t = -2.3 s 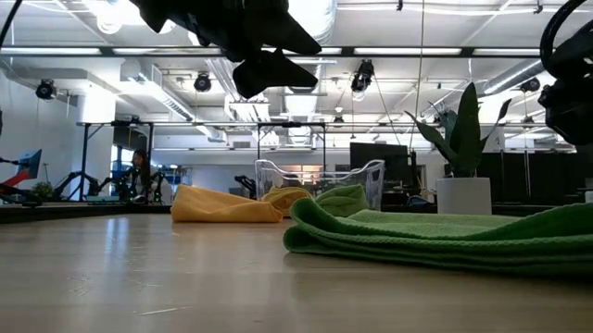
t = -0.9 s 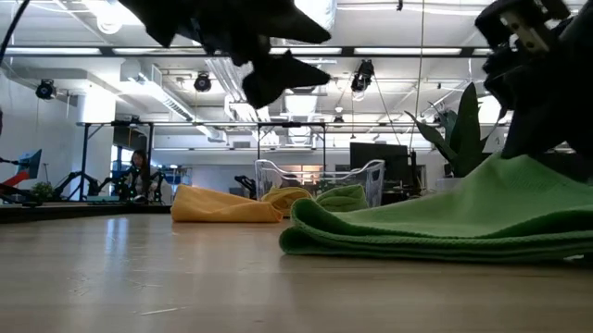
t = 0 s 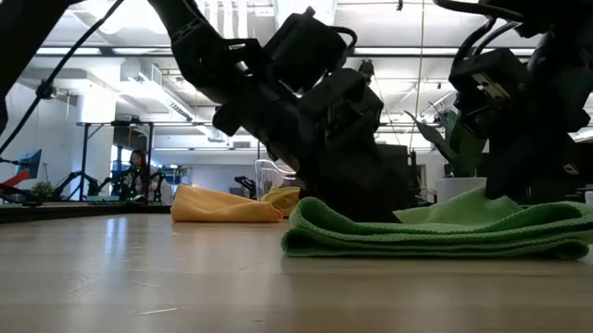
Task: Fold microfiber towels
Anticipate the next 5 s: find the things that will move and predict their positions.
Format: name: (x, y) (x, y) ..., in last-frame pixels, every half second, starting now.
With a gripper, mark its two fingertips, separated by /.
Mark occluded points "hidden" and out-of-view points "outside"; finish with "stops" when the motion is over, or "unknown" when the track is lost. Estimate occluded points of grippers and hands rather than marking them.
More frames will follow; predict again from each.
green microfiber towel: (440, 228) (440, 229) (441, 229) (441, 229) (435, 226) (427, 218) (422, 210) (422, 207) (423, 206) (418, 204) (406, 205)
robot's left gripper: (399, 222)/(412, 199) (396, 226)/(410, 206) (396, 225)/(410, 206) (400, 211)/(414, 190) (407, 132)/(414, 104) (396, 174)/(397, 172) (393, 207)/(393, 206) (392, 223)/(393, 222) (385, 213)/(386, 212) (380, 182)/(380, 181) (362, 194)/(363, 193)
robot's right gripper: (492, 200)/(494, 202) (503, 207)/(526, 222) (486, 232)/(509, 247) (500, 243)/(501, 243) (482, 209)/(483, 209) (456, 184)/(456, 184) (434, 166)/(434, 166) (423, 155)/(423, 155) (425, 158)/(425, 158) (435, 166)/(435, 166) (413, 169)/(413, 169)

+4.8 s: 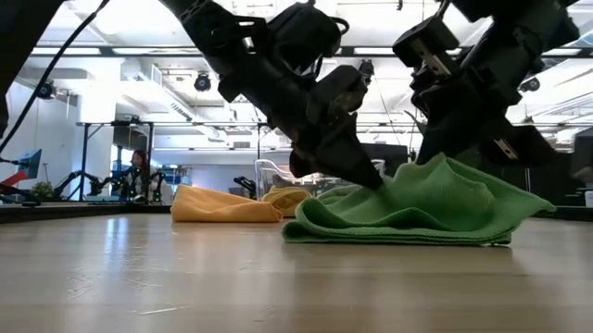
green microfiber towel: (415, 205) (393, 203) (372, 203) (361, 195) (300, 204) (263, 204) (226, 204) (189, 204) (188, 203) (183, 195) (176, 210)
robot's left gripper: (376, 179)/(377, 178) (331, 219)/(331, 218) (330, 195)/(331, 194) (310, 143)/(310, 142) (209, 178)/(208, 177) (174, 211)/(174, 210) (162, 192)/(162, 192) (142, 151)/(142, 151) (140, 167)/(140, 167) stops
robot's right gripper: (421, 167)/(422, 167) (398, 165)/(398, 165) (383, 163)/(383, 163) (366, 147)/(366, 147) (298, 162)/(298, 162) (206, 146)/(206, 146) (175, 145)/(175, 145) (174, 145)/(174, 145) (167, 141)/(173, 148) (144, 102)/(160, 124) (144, 101)/(159, 122)

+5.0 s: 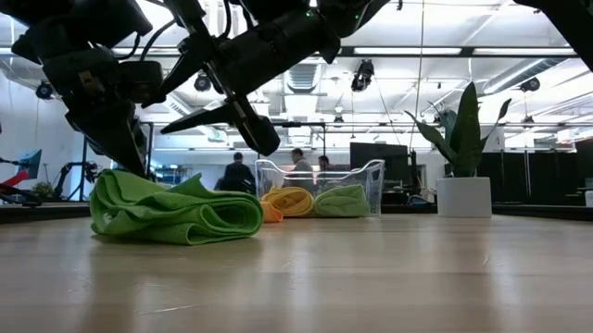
green microfiber towel: (176, 210) (177, 212) (191, 215) (223, 218) (281, 218) (281, 218) (287, 220) stops
robot's left gripper: (141, 171)/(141, 171) (137, 172)/(137, 172) (129, 223)/(129, 223) (161, 115)/(161, 115) (181, 92)/(181, 92) (217, 158)/(217, 158) (222, 211)/(222, 211) (230, 219)/(230, 219) stops
robot's right gripper: (144, 101)/(159, 122) (157, 122)/(176, 142) (178, 219)/(202, 225) (241, 246)/(260, 241) (338, 182)/(340, 180) (386, 156)/(405, 180) (363, 197)/(397, 231) (330, 196)/(364, 233) (330, 177)/(346, 205) (350, 203)/(357, 232) (347, 209)/(352, 232)

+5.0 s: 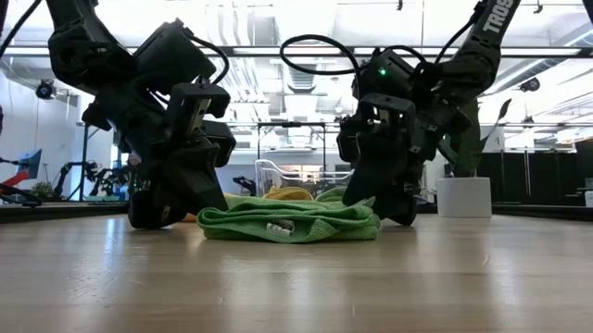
green microfiber towel: (289, 220) (290, 218) (273, 209) (299, 142) (309, 107) (336, 130) (309, 134) (291, 138) (293, 143) (303, 146) (312, 149)
robot's left gripper: (228, 220)/(228, 220) (230, 213)/(230, 213) (253, 99)/(253, 99) (220, 43)/(220, 43) (220, 50)/(220, 50) (223, 65)/(223, 65) (224, 69)/(224, 69) (224, 70)/(224, 70) (224, 70)/(224, 70) stops
robot's right gripper: (347, 209)/(352, 232) (352, 221)/(352, 223) (330, 187)/(330, 188) (310, 97)/(310, 97) (319, 73)/(319, 73) (341, 101)/(341, 101) (321, 109)/(321, 109) (292, 107)/(292, 107) (300, 125)/(300, 125) (332, 110)/(333, 110) (326, 125)/(326, 125)

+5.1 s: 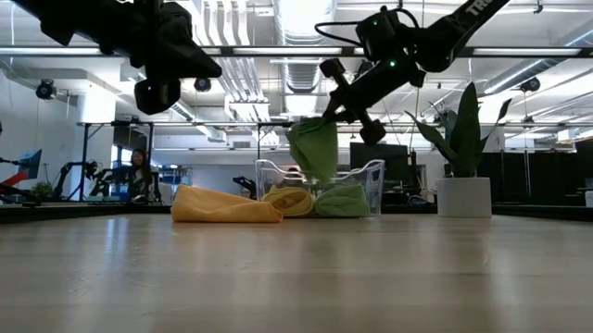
green microfiber towel: (314, 149) (327, 160) (340, 172) (339, 172) (339, 172) (339, 173) (340, 174) (342, 177) (345, 180) (347, 183) (348, 185)
robot's left gripper: (220, 73)/(220, 73) (220, 72)/(220, 72) (223, 81)/(223, 81) (231, 85)/(231, 85) stops
robot's right gripper: (322, 122)/(322, 122) (336, 155)/(337, 156) (352, 155)/(357, 159) (335, 114)/(350, 128) (335, 107)/(340, 117) (341, 145)/(345, 150) (347, 172)/(347, 178) (353, 178)/(353, 176) (345, 157)/(343, 160) (350, 165)/(350, 165) (356, 174)/(356, 174)

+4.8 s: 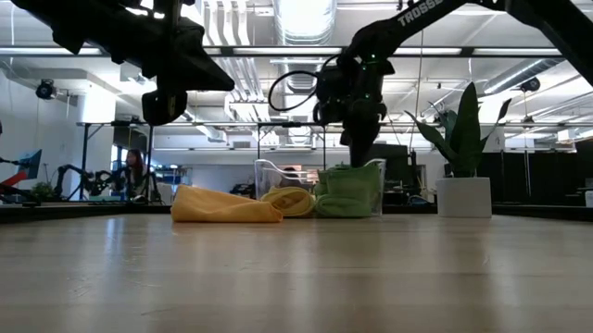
robot's left gripper: (233, 86)/(233, 86) (233, 86)/(233, 86) (233, 86)/(233, 86) (234, 94)/(234, 94) (243, 96)/(243, 96) (242, 97)/(242, 97) (242, 100)/(242, 100) (242, 102)/(242, 102) (242, 102)/(242, 102) (233, 76)/(233, 76) (184, 152)/(184, 152)
robot's right gripper: (353, 170)/(353, 170) (355, 187)/(355, 188) (344, 175)/(344, 175) (337, 177)/(337, 177) (333, 189)/(333, 189) (365, 170)/(365, 170) (364, 165)/(364, 165) (366, 191)/(366, 191) (358, 157)/(358, 157) (355, 69)/(355, 69) outside

